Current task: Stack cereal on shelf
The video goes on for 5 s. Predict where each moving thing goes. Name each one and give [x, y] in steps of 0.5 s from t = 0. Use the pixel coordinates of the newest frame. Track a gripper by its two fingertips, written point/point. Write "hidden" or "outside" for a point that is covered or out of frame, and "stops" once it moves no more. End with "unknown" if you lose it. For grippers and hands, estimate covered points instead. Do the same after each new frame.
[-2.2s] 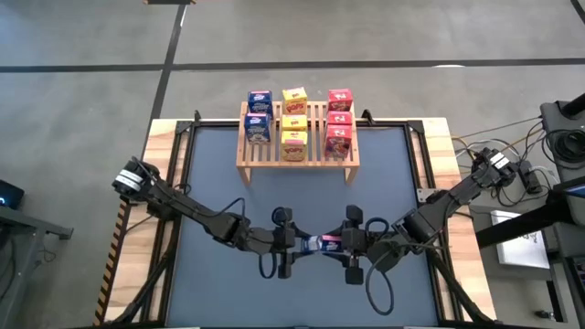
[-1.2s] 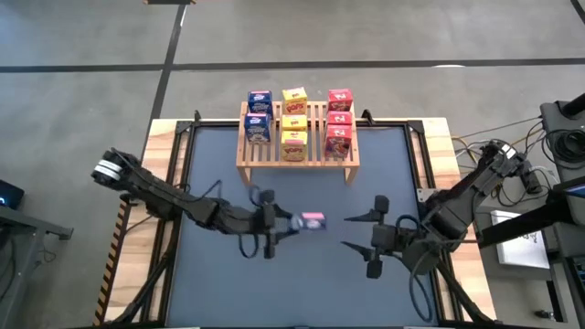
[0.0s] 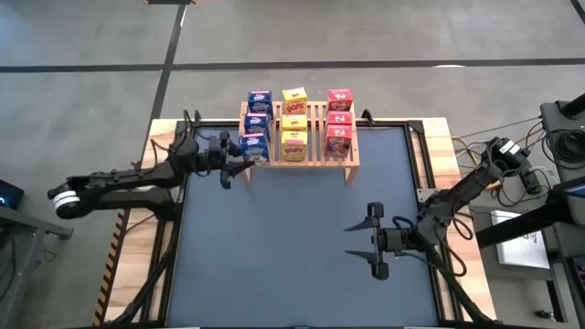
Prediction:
robot's left gripper: [254, 152]/[254, 162] [255, 149]/[255, 158] [255, 147]/[256, 157] [253, 146]/[255, 158] [246, 148]/[248, 161] [239, 155]/[239, 168] [225, 164]/[224, 168] [214, 174]/[214, 174] [225, 182]/[225, 182] [228, 190]/[228, 190] [230, 192]/[230, 192]
robot's right gripper: [345, 251]/[343, 233] [344, 251]/[343, 233] [344, 251]/[343, 234] [345, 255]/[343, 238] [345, 255]/[343, 238] [336, 234]/[337, 219] [339, 214]/[342, 199] [349, 203]/[351, 193] [359, 204]/[359, 202] [368, 195]/[368, 194] [375, 196]/[375, 195]

